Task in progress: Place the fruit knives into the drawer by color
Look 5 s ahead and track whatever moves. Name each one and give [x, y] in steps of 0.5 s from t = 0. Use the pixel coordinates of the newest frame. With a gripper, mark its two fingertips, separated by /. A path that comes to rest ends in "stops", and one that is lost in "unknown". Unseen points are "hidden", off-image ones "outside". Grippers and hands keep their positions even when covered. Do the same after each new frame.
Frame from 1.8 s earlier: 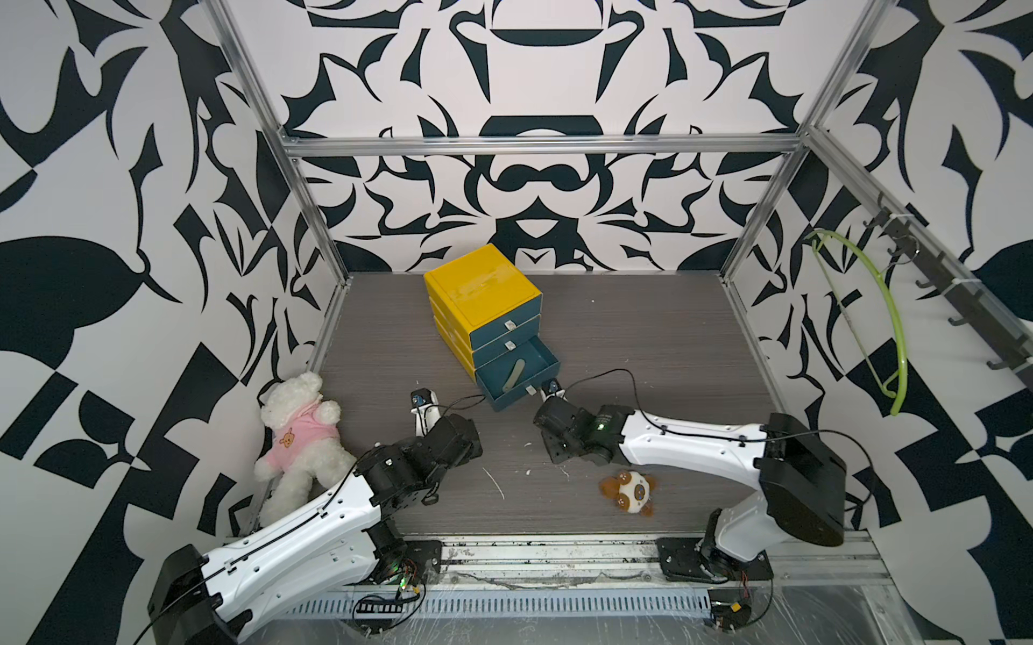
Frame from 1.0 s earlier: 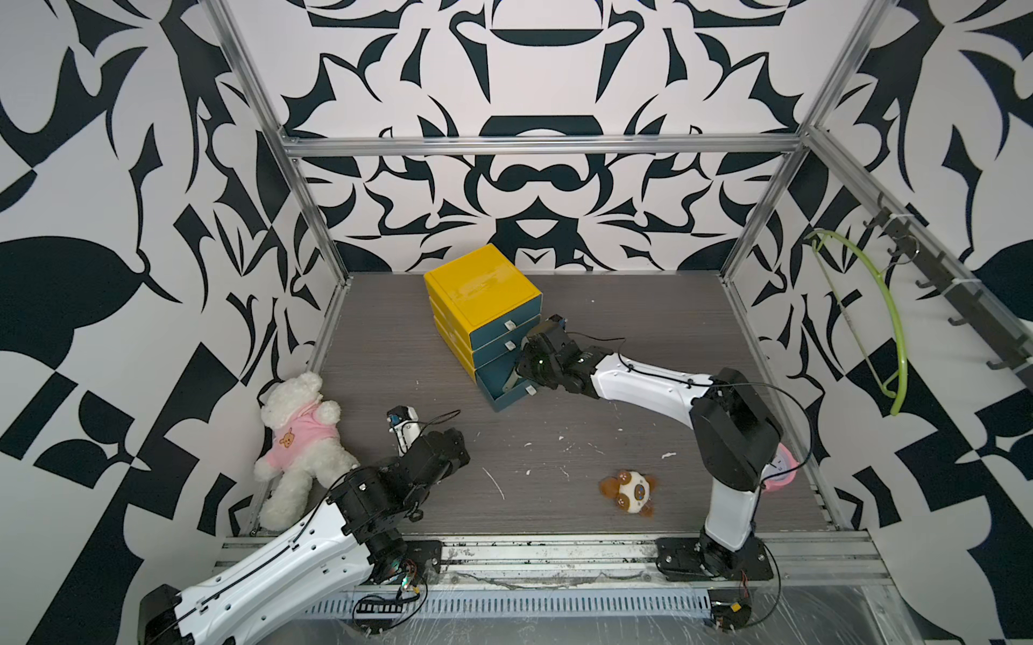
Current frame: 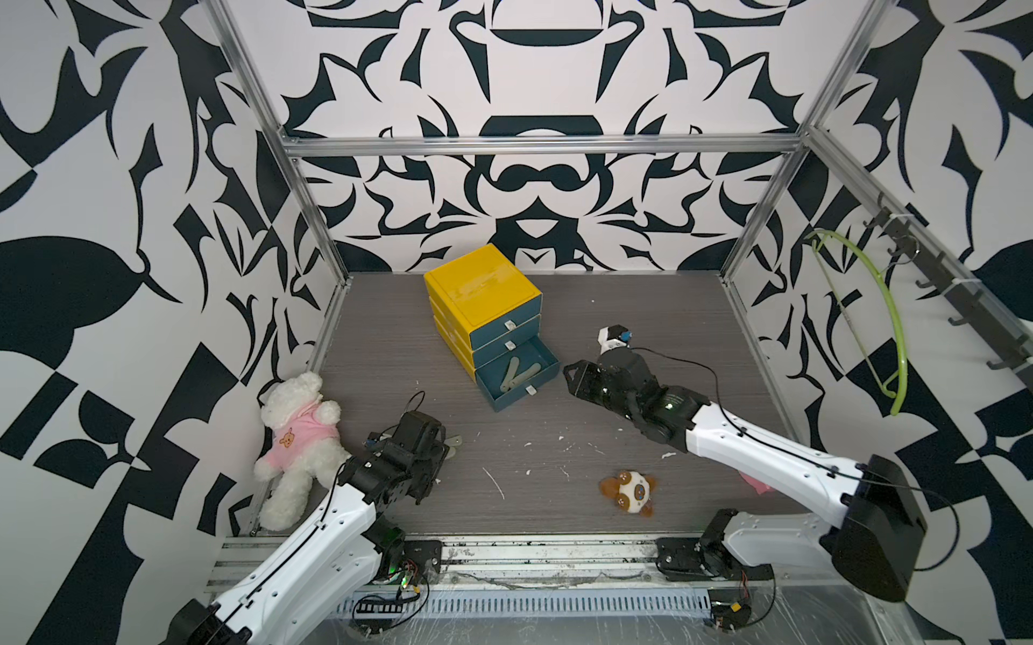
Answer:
olive green fruit knife: [446, 443] [446, 443] [447, 439] [464, 414] [471, 405] [471, 405] [471, 405] [471, 405] hidden hidden hidden
robot's left gripper: [430, 472]/[442, 447] [428, 475]/[437, 451] [428, 458]/[437, 440] [448, 436]/[457, 426] [444, 455]/[461, 441] [429, 447]/[454, 433] [435, 435]/[455, 425] [437, 442]/[448, 437] [477, 400]/[490, 398] [518, 360]/[529, 362] [517, 358]/[534, 361]
robot's right gripper: [564, 367]/[575, 372] [595, 378]/[606, 383] [613, 380]/[624, 385] [618, 382]/[629, 387] [616, 383]/[628, 388] [614, 384]/[626, 389] [616, 383]/[627, 388] [618, 383]/[629, 388] [618, 383]/[629, 389] [627, 388]/[639, 394] [634, 392]/[647, 398]

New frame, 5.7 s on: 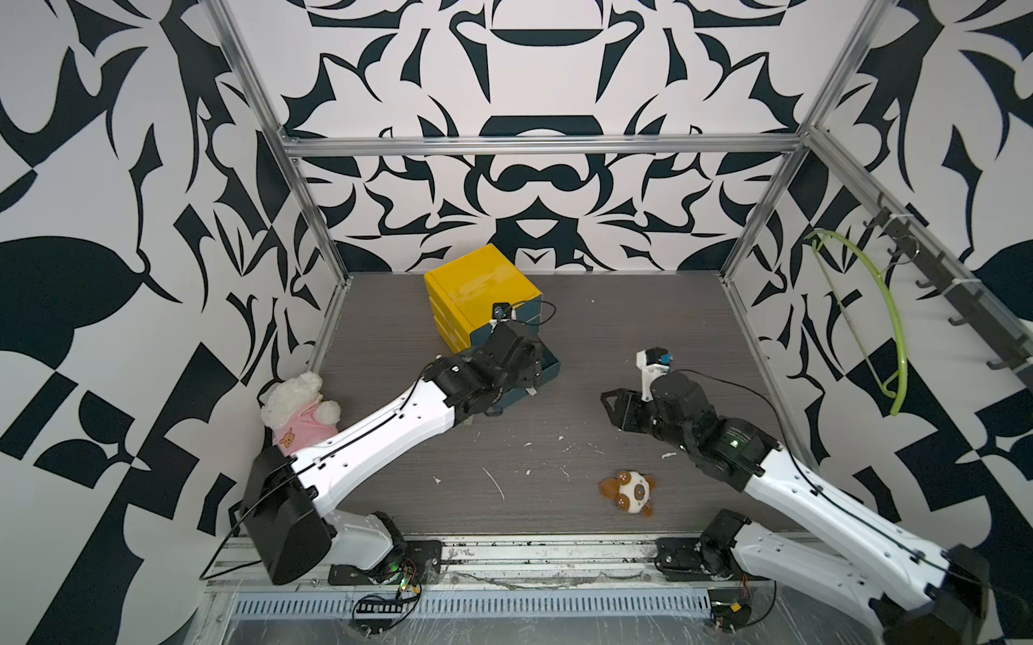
robot's left gripper: [499, 356]/[536, 356] [449, 414]/[476, 411] [456, 416]/[478, 413] [458, 413]/[472, 410] [455, 417]/[464, 415] [473, 390]/[484, 389] [505, 367]/[515, 369] [498, 364]/[527, 367] [455, 321]/[501, 310] [429, 319]/[472, 306] [430, 320]/[473, 308]
robot's right gripper: [602, 396]/[618, 400] [566, 399]/[580, 398] [566, 398]/[580, 397] [567, 397]/[581, 396] [568, 394]/[582, 393] [569, 392]/[583, 391] [579, 393]/[593, 393] [577, 407]/[592, 407] [565, 405]/[579, 406] [546, 402]/[560, 406] [520, 380]/[534, 385]

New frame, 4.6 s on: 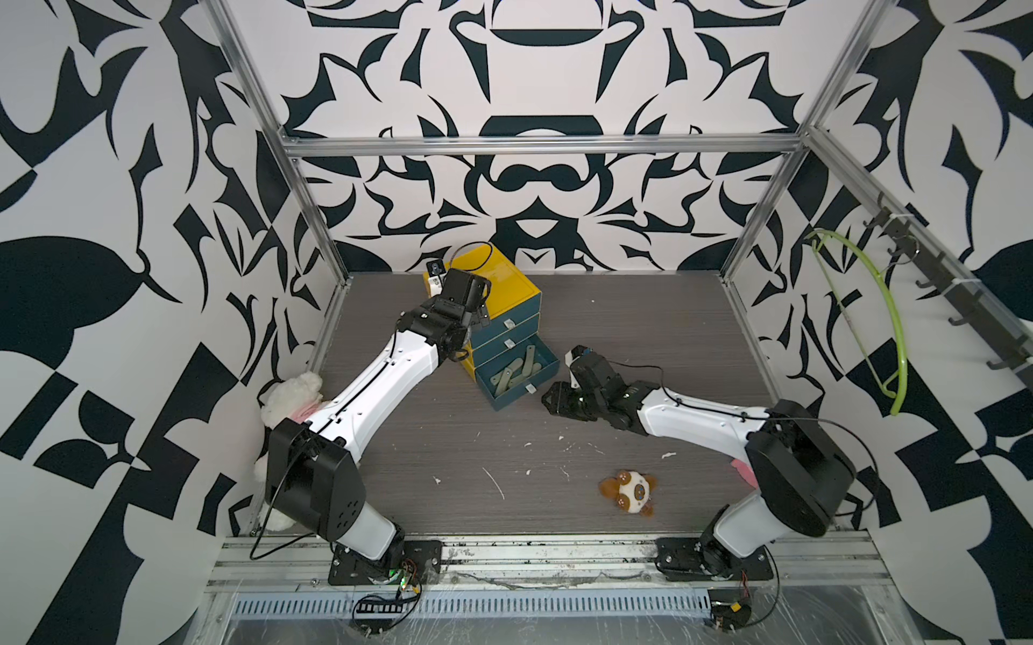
teal bottom drawer: [516, 371] [507, 362] [501, 354] stops
robot's left gripper: [429, 319]/[472, 306] [431, 321]/[473, 308] [433, 327]/[474, 312] [431, 330]/[474, 315] [409, 344]/[455, 330] [384, 354]/[428, 340] [382, 377]/[423, 371] [380, 370]/[420, 364] stops
robot's right gripper: [541, 397]/[555, 401] [518, 377]/[531, 382] [509, 354]/[519, 364] [512, 353]/[522, 365] [560, 353]/[574, 361] [603, 362]/[631, 371] [627, 355]/[669, 364] [649, 342]/[693, 352] [675, 343]/[719, 354] [668, 368]/[705, 374] [668, 372]/[709, 379]

